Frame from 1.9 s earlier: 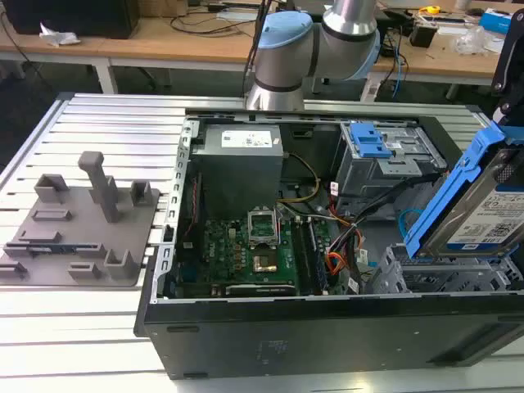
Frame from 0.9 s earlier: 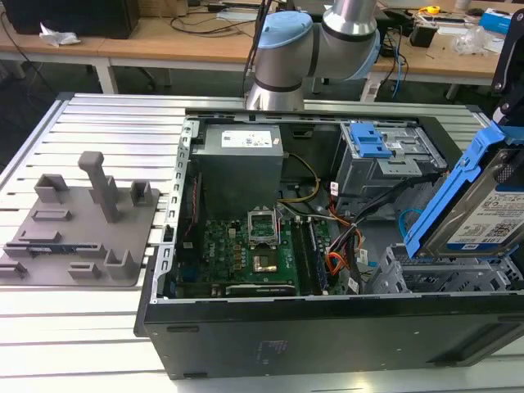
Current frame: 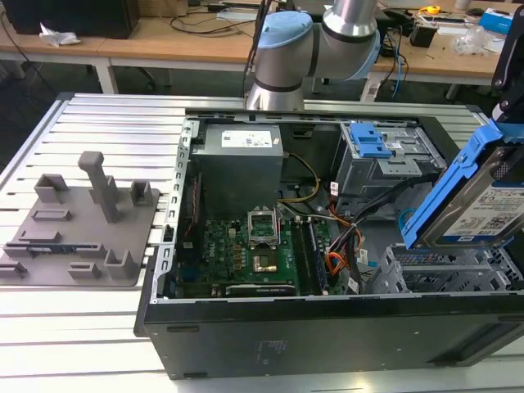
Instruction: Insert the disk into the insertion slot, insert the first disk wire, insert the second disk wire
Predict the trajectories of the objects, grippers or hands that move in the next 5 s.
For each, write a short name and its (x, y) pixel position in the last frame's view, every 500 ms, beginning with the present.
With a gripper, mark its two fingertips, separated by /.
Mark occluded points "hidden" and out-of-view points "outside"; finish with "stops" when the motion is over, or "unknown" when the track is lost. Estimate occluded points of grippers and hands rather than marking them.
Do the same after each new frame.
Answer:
gripper: (487, 151)/(503, 174) (487, 151)/(504, 175) (489, 155)/(506, 178) (488, 157)/(505, 180) (488, 157)/(505, 180) (491, 157)/(507, 180) (488, 156)/(504, 178) (483, 153)/(498, 175) (479, 154)/(494, 175) (479, 156)/(494, 177) (478, 158)/(493, 180)

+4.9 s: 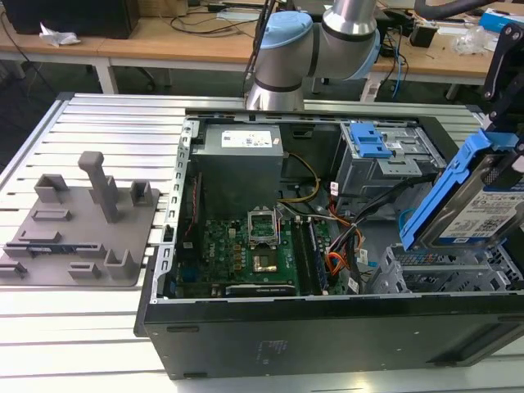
hard disk in blue caddy: (484, 194) (483, 196) (481, 198) (480, 199) (479, 201) (478, 203) (477, 204) (477, 206) (477, 208) (475, 212) (471, 218)
gripper: (478, 158)/(493, 179) (477, 160)/(491, 181) (475, 161)/(490, 183) (473, 163)/(488, 185) (472, 165)/(486, 187) (471, 167)/(485, 189) (470, 168)/(484, 190) (471, 171)/(485, 193) (471, 172)/(485, 194) (468, 177)/(482, 199) (463, 183)/(477, 205)

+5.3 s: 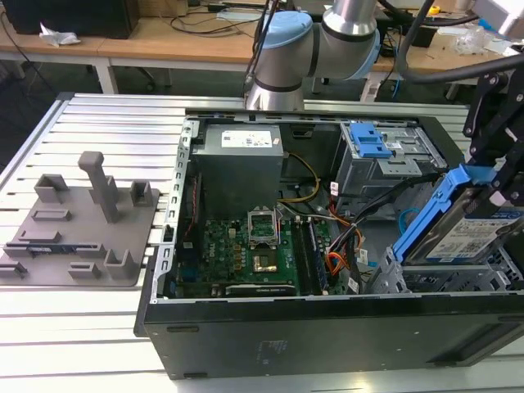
hard disk in blue caddy: (468, 222) (463, 230) (453, 242) (432, 270) (423, 281) stops
gripper: (461, 187)/(473, 209) (454, 196)/(466, 218) (449, 203)/(461, 225) (443, 206)/(458, 234) (441, 199)/(463, 241) (441, 199)/(463, 241) (441, 199)/(463, 241) (441, 199)/(463, 241) (448, 201)/(471, 243) (450, 204)/(474, 245) (445, 199)/(470, 234)

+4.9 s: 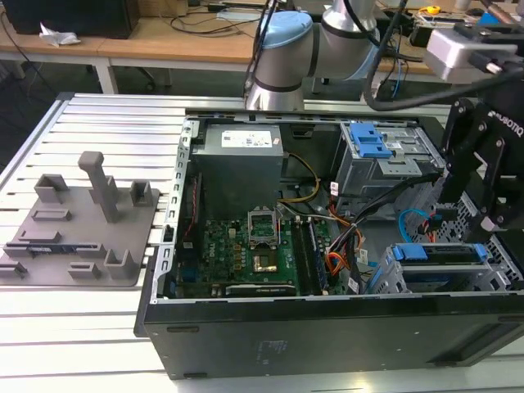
gripper: (445, 200)/(470, 236) (445, 197)/(472, 228) (446, 200)/(471, 230) (441, 193)/(465, 220) (448, 188)/(462, 202) (445, 190)/(458, 202) (445, 193)/(458, 205) (446, 195)/(458, 208) (442, 198)/(454, 210) (442, 202)/(454, 214) (442, 207)/(454, 219)

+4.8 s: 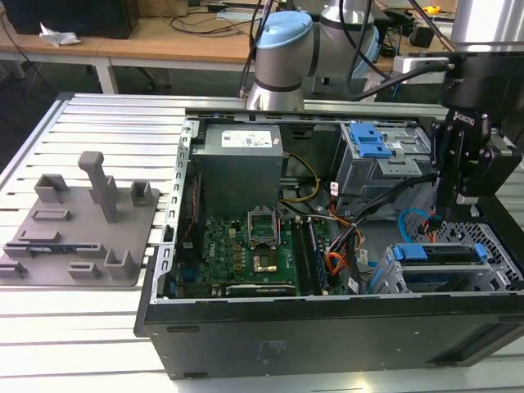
gripper: (442, 205)/(454, 218) (442, 207)/(453, 219) (443, 209)/(456, 220) (442, 208)/(455, 219) (441, 207)/(454, 219) (439, 205)/(448, 213) stops

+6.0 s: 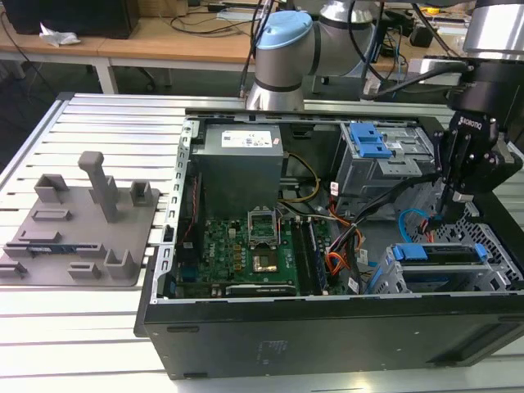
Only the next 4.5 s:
red and orange power wire with black connector: (431, 223) (431, 224) (432, 225) (433, 225) (437, 227) (440, 229) (444, 231) stops
gripper: (445, 212)/(448, 214) (444, 210)/(447, 213) (446, 212)/(448, 215) (446, 216)/(449, 219) (456, 229)/(459, 233) stops

